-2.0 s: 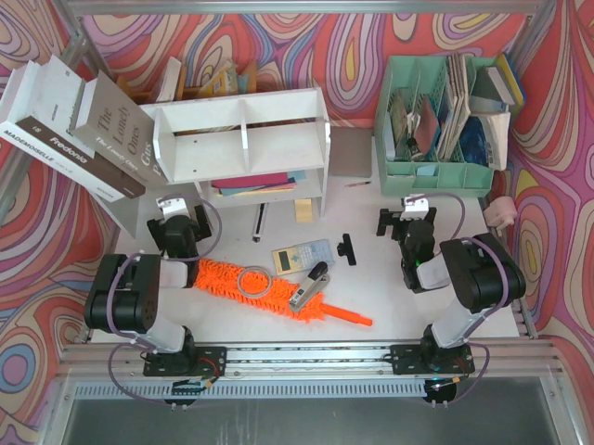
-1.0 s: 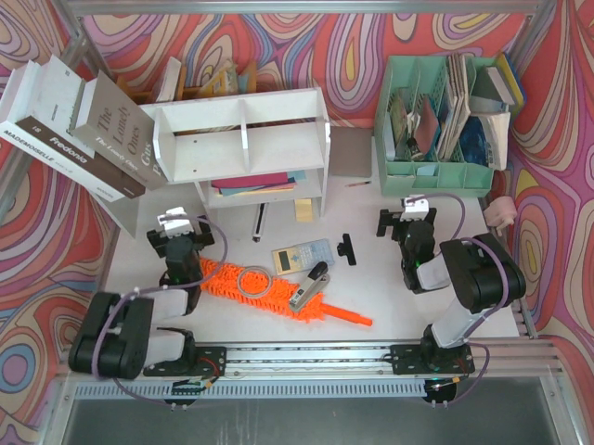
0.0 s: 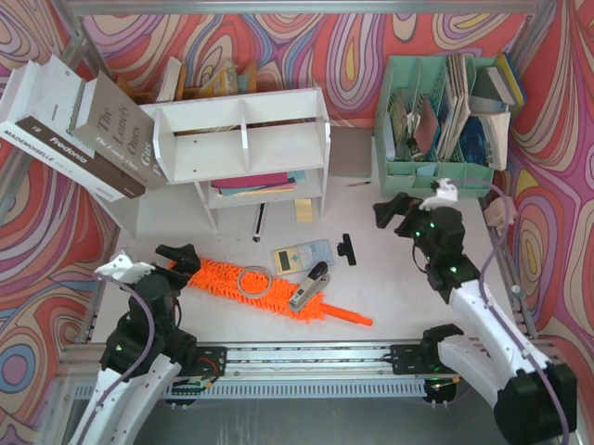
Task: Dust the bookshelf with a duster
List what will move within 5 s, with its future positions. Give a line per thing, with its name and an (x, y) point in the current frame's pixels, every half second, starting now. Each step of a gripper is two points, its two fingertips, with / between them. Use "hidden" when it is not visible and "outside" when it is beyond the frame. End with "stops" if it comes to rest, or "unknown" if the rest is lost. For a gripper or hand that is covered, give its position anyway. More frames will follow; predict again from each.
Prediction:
tape ring: (254, 282) (254, 282) (254, 282) (254, 282) (254, 282) (254, 281) (253, 277) (252, 266) (248, 250) stops
robot's left gripper: (167, 265)/(190, 245) (180, 271)/(206, 253) (187, 266)/(216, 254) stops
robot's right gripper: (375, 205)/(402, 210) (287, 248)/(313, 237) (261, 263)/(277, 254) (260, 271)/(272, 264) (261, 272)/(271, 266) (262, 271)/(267, 268) (263, 269)/(266, 267) (264, 254)/(266, 254) (260, 240)/(262, 239) (254, 236)/(267, 232) (259, 241)/(280, 237)

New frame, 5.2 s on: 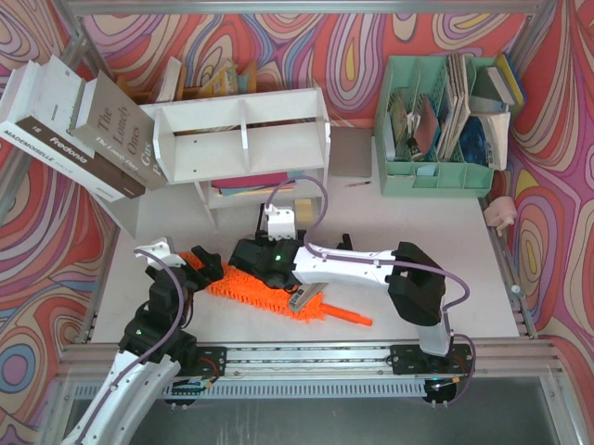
grey and black stapler: (309, 286) (309, 286) (309, 286) (309, 286) (312, 284) (314, 281) (331, 274) (360, 266) (368, 267) stops
robot's left gripper: (189, 265)/(218, 254) (190, 264)/(219, 253) (190, 264)/(219, 253) (190, 264)/(219, 253) (191, 264)/(219, 253) (191, 264)/(219, 253) (191, 264)/(219, 254) (192, 264)/(220, 254) (192, 266)/(221, 255) (185, 272)/(211, 253) (184, 262)/(209, 240)
robot's right gripper: (275, 253)/(298, 253) (301, 263)/(327, 271) (297, 272)/(320, 279) (304, 280)/(324, 286) (308, 281)/(318, 284) (312, 278)/(320, 280) (328, 265)/(336, 269) (365, 259)/(372, 264) (371, 260)/(379, 264) (366, 258)/(382, 265) (360, 243)/(391, 255)

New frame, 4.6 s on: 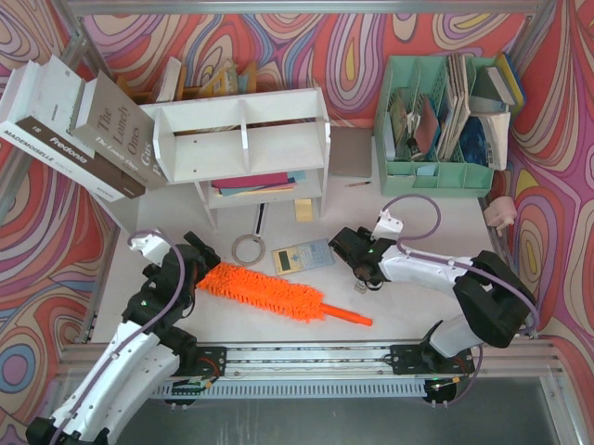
orange duster: (265, 290) (265, 290) (265, 290) (265, 290) (265, 290) (265, 290) (264, 290) (263, 287) (260, 286) (254, 287) (247, 289)
robot's left gripper: (186, 269)/(211, 248) (183, 265)/(207, 242) (178, 277)/(202, 253) (181, 289)/(204, 262) (188, 292)/(209, 266) (190, 291)/(210, 265) (192, 294)/(211, 267) (196, 292)/(213, 265) (197, 290)/(211, 263) (203, 288)/(215, 261) (208, 289)/(219, 266)
robot's right gripper: (364, 255)/(386, 265) (360, 240)/(391, 250) (333, 249)/(366, 243) (283, 301)/(307, 276) (277, 314)/(295, 286) (274, 315)/(290, 286) (275, 311)/(287, 286) (277, 296)/(280, 289) (275, 292)/(277, 287) (266, 292)/(269, 286) (258, 295)/(260, 289)

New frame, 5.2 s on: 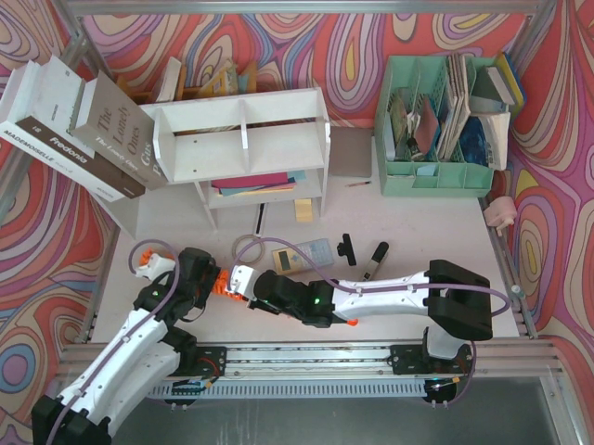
orange duster: (244, 289) (231, 290) (215, 290) (187, 282) (180, 277) (180, 276) (181, 275) (181, 274) (192, 258) (198, 234) (170, 214)
robot's left gripper: (210, 287)/(218, 268) (211, 276)/(213, 271) (191, 281)/(192, 276) (164, 270)/(166, 265) (160, 264)/(162, 258) (165, 261)/(167, 255) (165, 261)/(167, 255) (162, 261)/(164, 256) (132, 276)/(146, 244) (114, 279)/(139, 253) (132, 264)/(162, 250)
robot's right gripper: (257, 295)/(259, 289) (254, 298)/(256, 292) (246, 305)/(255, 282) (268, 315)/(280, 280) (276, 321)/(286, 286) (268, 319)/(278, 284) (270, 309)/(275, 291) (269, 303)/(272, 294) (279, 288)/(283, 279) (286, 267)/(289, 258) (268, 245)/(272, 235)

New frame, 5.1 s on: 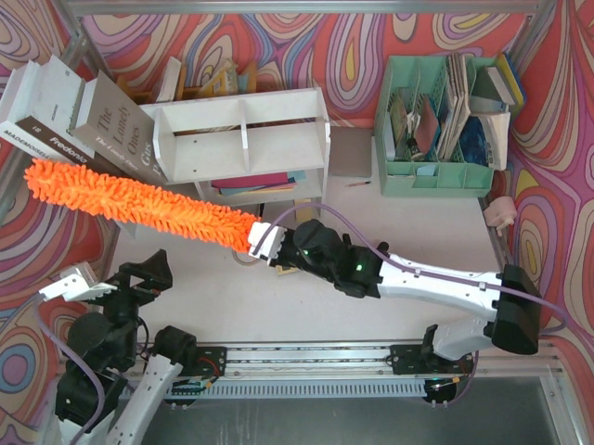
orange duster: (167, 211) (142, 194) (169, 207) (170, 204) (167, 199) (166, 196) (168, 199) (170, 202) (165, 202) (158, 207) (155, 210)
robot's right gripper: (266, 241)/(270, 232) (247, 223)/(251, 214) (269, 229)/(271, 220) (270, 211)/(273, 201) (267, 222)/(269, 213) (265, 225)/(268, 216) (270, 231)/(272, 221) (267, 231)/(269, 222) (256, 212)/(260, 203) (263, 246)/(266, 237) (247, 239)/(251, 229)

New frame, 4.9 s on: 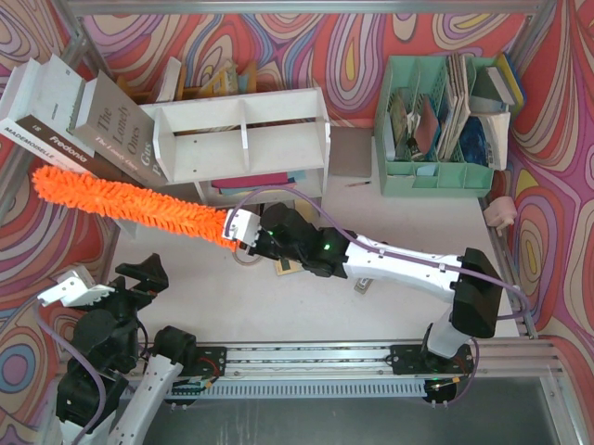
orange duster: (154, 210) (155, 210) (151, 210) (161, 221) (151, 211) (148, 204) (163, 215) (157, 209) (175, 224) (179, 210) (197, 212)
robot's right gripper: (253, 241)/(256, 232) (257, 248)/(260, 239) (246, 238)/(249, 228) (260, 253)/(263, 244) (247, 236)/(250, 227) (249, 237)/(253, 228) (258, 250)/(262, 241) (242, 234)/(246, 224) (264, 263)/(268, 254) (269, 251)/(273, 242) (285, 259)/(289, 250)

